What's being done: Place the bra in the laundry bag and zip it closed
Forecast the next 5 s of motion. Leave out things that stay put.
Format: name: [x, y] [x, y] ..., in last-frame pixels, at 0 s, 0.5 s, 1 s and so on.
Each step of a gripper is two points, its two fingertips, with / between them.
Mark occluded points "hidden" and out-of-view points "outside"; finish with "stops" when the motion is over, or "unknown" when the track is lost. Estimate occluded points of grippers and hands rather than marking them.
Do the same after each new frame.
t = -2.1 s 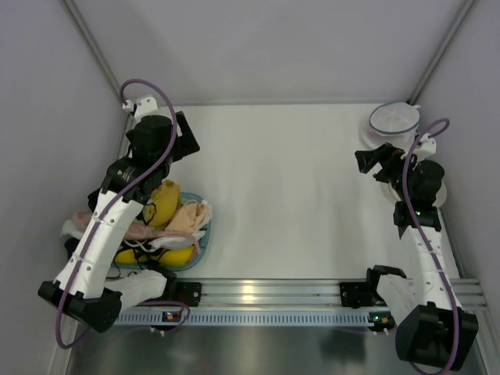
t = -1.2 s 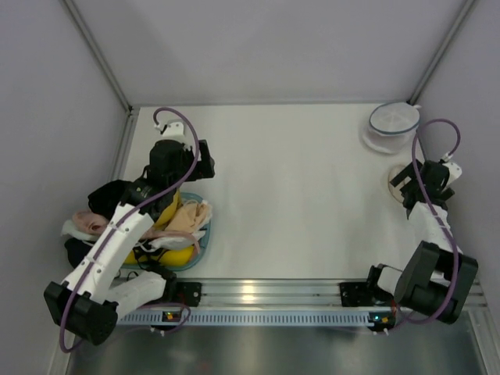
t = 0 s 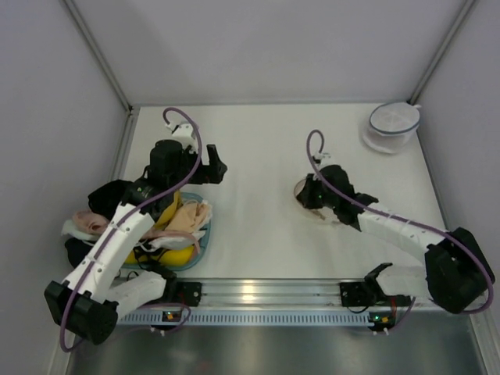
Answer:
beige-rimmed mesh laundry bag: [323, 201] [295, 210] [295, 211] [294, 212] [291, 211] [288, 210] [280, 205] [279, 213] [282, 224] [282, 222] [282, 206]
robot's left gripper: [199, 166]/[225, 167] [205, 168]/[231, 170] [240, 185]/[262, 190] [255, 207]/[271, 214] [257, 219]/[260, 220] [256, 214]/[256, 214] [243, 191]/[243, 191] [249, 197]/[249, 197] [246, 191]/[246, 191] [247, 193]/[247, 193] [247, 197]/[247, 197]
robot's right gripper: [298, 197]/[298, 197] [269, 221]/[287, 216] [300, 196]/[321, 196] [287, 189]/[310, 190] [280, 191]/[295, 191] [287, 183]/[287, 183] [311, 172]/[311, 172] [321, 197]/[340, 199] [294, 204]/[308, 205] [276, 208]/[284, 207] [272, 190]/[272, 190]

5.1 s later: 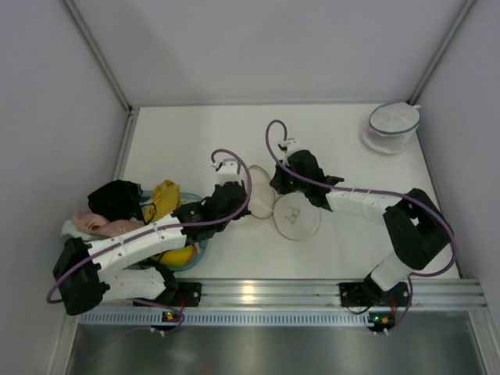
beige-rimmed mesh laundry bag: [282, 204] [285, 198] [287, 213] [286, 212] [288, 205] [295, 188] [302, 197] [302, 207] stops
mustard yellow bra: [162, 203] [162, 203] [162, 203] [162, 203] [162, 203] [162, 203] [162, 203] [162, 203] [162, 203] [164, 199] [176, 155]
robot's left gripper: [248, 199]/[248, 199] [253, 208]/[253, 209] [235, 169]/[259, 171] [248, 183]/[265, 190] [255, 191]/[255, 191] [254, 193]/[254, 193] [246, 204]/[255, 206] [181, 162]/[211, 158] [137, 190]/[168, 185] [159, 190]/[159, 190] [174, 134]/[174, 134]
robot's right gripper: [271, 183]/[271, 183] [277, 176]/[283, 174] [309, 190]/[327, 191] [324, 231]/[339, 237] [324, 220]/[324, 220] [341, 159]/[341, 159] [345, 168]/[345, 168] [321, 166]/[346, 168] [306, 170]/[328, 171] [303, 170]/[324, 171] [282, 157]/[301, 154]

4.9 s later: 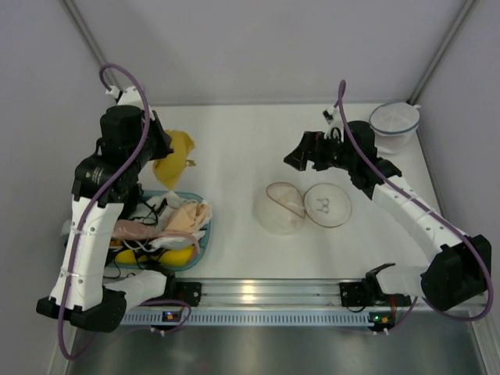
mustard yellow bra: [172, 158] [204, 135] [179, 141] [168, 140] [164, 144] [163, 150] [167, 154] [179, 156] [205, 154] [234, 142] [242, 147]
robot's left gripper: [169, 138]/[169, 138] [198, 115]/[198, 115] [175, 123]/[175, 123] [164, 123]/[164, 123] [154, 127]/[154, 127] [154, 134]/[154, 134] [159, 139]/[159, 139] [166, 147]/[166, 147] [168, 153]/[174, 152] [191, 164]/[208, 163] [211, 160]/[231, 165]
robot's right gripper: [285, 159]/[304, 157] [258, 158]/[274, 151] [234, 149]/[252, 140] [188, 168]/[208, 151] [165, 155]/[187, 140] [156, 167]/[178, 149] [175, 156]/[175, 156] [194, 141]/[194, 141] [232, 131]/[232, 131] [249, 121]/[249, 121] [256, 126]/[256, 126]

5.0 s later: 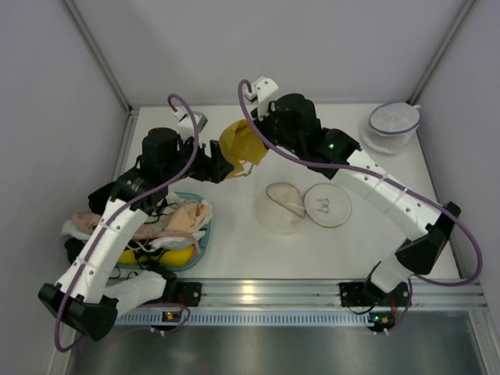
mustard yellow bra: [243, 147] [244, 150] [241, 155] [241, 158] [246, 155] [258, 149] [258, 150] [258, 158] [265, 154] [273, 135] [293, 139]
robot's left gripper: [213, 161]/[233, 167] [222, 159]/[222, 159] [202, 146]/[202, 146] [195, 143]/[195, 143] [200, 150]/[200, 150] [204, 164]/[231, 173] [223, 147]/[250, 164] [238, 132]/[261, 150] [252, 139]/[252, 139] [263, 121]/[264, 121] [286, 130]/[286, 130]
robot's right gripper: [257, 126]/[257, 126] [262, 129]/[262, 129] [271, 137]/[271, 137] [274, 141]/[274, 141] [275, 136]/[275, 136] [274, 130]/[274, 130] [271, 133]/[271, 133] [268, 137]/[268, 137] [269, 143]/[289, 124] [309, 147]/[336, 135] [345, 180]/[370, 190]

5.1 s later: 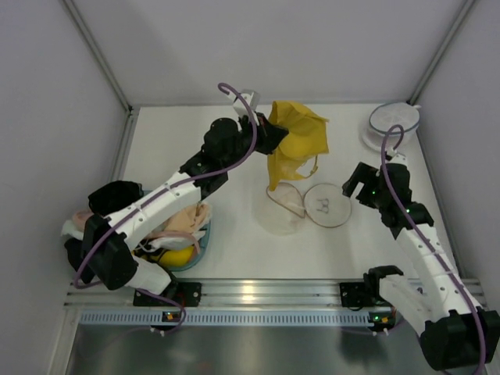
beige-rimmed mesh laundry bag: [302, 208] [302, 208] [302, 206] [302, 195] [303, 188] [308, 185] [316, 181] [323, 182] [326, 185] stops
mustard yellow bra: [296, 140] [303, 146] [298, 150] [303, 149] [307, 141] [308, 165] [301, 182] [307, 187] [312, 190] stops
robot's left gripper: [287, 130]/[287, 130] [299, 147]/[299, 147] [289, 143]/[289, 143] [293, 143]/[293, 143] [297, 129]/[297, 129] [299, 160]/[299, 160] [286, 183]/[286, 183] [312, 189]/[314, 190] [272, 167]/[295, 178] [266, 181]/[283, 184] [286, 186]/[300, 191]
robot's right gripper: [345, 185]/[368, 195] [344, 198]/[358, 204] [346, 201]/[348, 202] [349, 173]/[349, 173] [348, 170]/[348, 170] [351, 163]/[351, 163] [355, 149]/[355, 149] [352, 149]/[352, 149] [356, 152]/[356, 152] [353, 158]/[353, 158] [351, 159]/[351, 159]

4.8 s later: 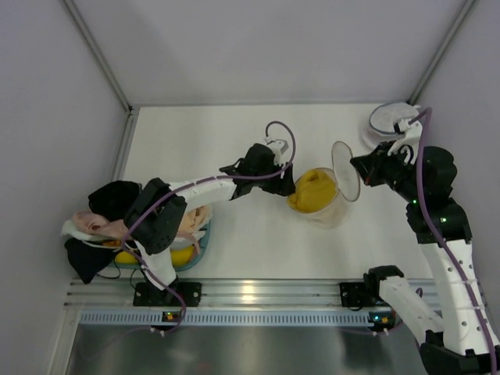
beige-rimmed mesh laundry bag: [325, 187] [323, 187] [311, 179] [298, 177] [298, 189] [296, 196] [287, 196] stops
mustard yellow bra: [312, 191] [310, 189] [292, 180] [277, 179] [288, 189] hidden hidden hidden hidden hidden hidden
robot's left gripper: [281, 186]/[296, 191] [290, 190]/[293, 191] [278, 154]/[278, 154] [278, 173]/[278, 173] [278, 182]/[278, 182] [275, 188]/[275, 188] [263, 180]/[263, 180] [266, 185]/[266, 185] stops
robot's right gripper: [352, 158]/[352, 158] [352, 158]/[352, 158] [351, 153]/[351, 153] [335, 138]/[335, 138] [307, 163]/[307, 163] [286, 180]/[303, 172] [318, 186]/[331, 189] [314, 177]/[325, 182] [306, 172]/[314, 176] [303, 173]/[309, 176] [305, 174]/[308, 176]

